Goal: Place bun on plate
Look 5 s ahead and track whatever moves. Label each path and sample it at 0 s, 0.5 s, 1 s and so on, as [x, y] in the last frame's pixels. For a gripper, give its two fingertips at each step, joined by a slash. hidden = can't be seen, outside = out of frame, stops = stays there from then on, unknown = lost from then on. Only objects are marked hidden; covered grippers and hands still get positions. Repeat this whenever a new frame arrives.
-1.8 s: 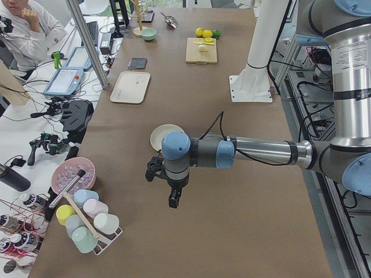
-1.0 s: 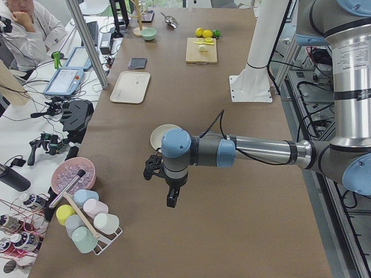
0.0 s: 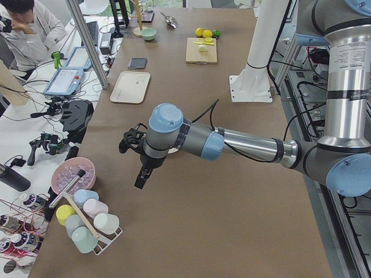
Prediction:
round cream plate: [168, 138] [168, 138] [168, 138] [168, 138] [168, 138] [168, 138] [168, 134] [168, 119] [168, 103] [170, 90] [176, 88]
robot's left gripper: [140, 186]/[151, 167] [142, 184]/[152, 165] [150, 172]/[157, 155] [156, 166]/[161, 150] [160, 162]/[164, 148] [163, 158]/[165, 149] [165, 155]/[167, 150] [164, 144]/[165, 144] [162, 117]/[162, 116] [171, 99]/[171, 99] [178, 94]/[178, 94]
robot's right gripper: outside outside [185, 10]/[185, 5] [184, 22]/[185, 17] [183, 27]/[184, 23] stops

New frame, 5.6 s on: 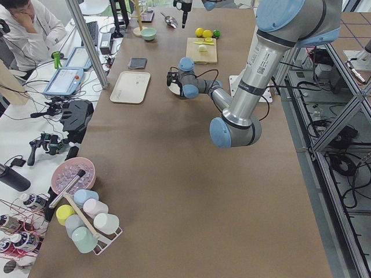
small pale bun: [202, 48] [202, 48] [202, 48] [202, 48] [202, 48] [202, 48] [201, 50] [199, 52] [197, 55] [189, 68] [184, 75]
robot's left gripper: [181, 95]/[182, 93] [172, 96]/[173, 86] [148, 109]/[152, 96] [138, 140]/[143, 125] [136, 147]/[140, 131] [138, 151]/[142, 135] [138, 152]/[142, 136] [138, 152]/[142, 136] [139, 154]/[143, 138] [141, 157]/[145, 141] [147, 165]/[149, 148]
robot's right gripper: [184, 29]/[184, 24] [186, 35]/[187, 30] [194, 43]/[196, 38] [200, 48]/[201, 42] [202, 50]/[203, 44] [202, 52]/[202, 47] [201, 53]/[201, 49] [201, 51]/[201, 50] [196, 58]/[196, 58] [188, 71]/[188, 70] [181, 82]/[182, 80]

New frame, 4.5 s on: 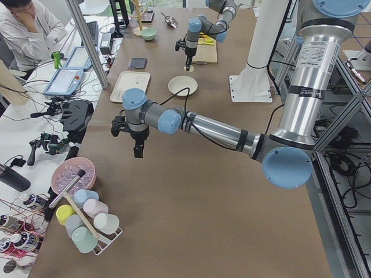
small pale bun: [189, 68] [184, 76] [180, 82] [178, 85] [176, 88] stops
robot's left gripper: [141, 157]/[145, 141] [147, 165]/[150, 149] [153, 182]/[154, 164] [155, 192]/[157, 173] [165, 204]/[166, 184] [171, 207]/[173, 185] [168, 204]/[170, 182] [167, 206]/[169, 185] [165, 206]/[167, 185] stops
robot's right gripper: [188, 71]/[188, 71] [181, 82]/[182, 80] [179, 85]/[182, 78] [176, 81]/[179, 74] [171, 71]/[174, 65] [165, 42]/[167, 36] [170, 14]/[170, 9] [185, 6]/[186, 1] [189, 4]/outside [194, 2]/outside [195, 2]/outside

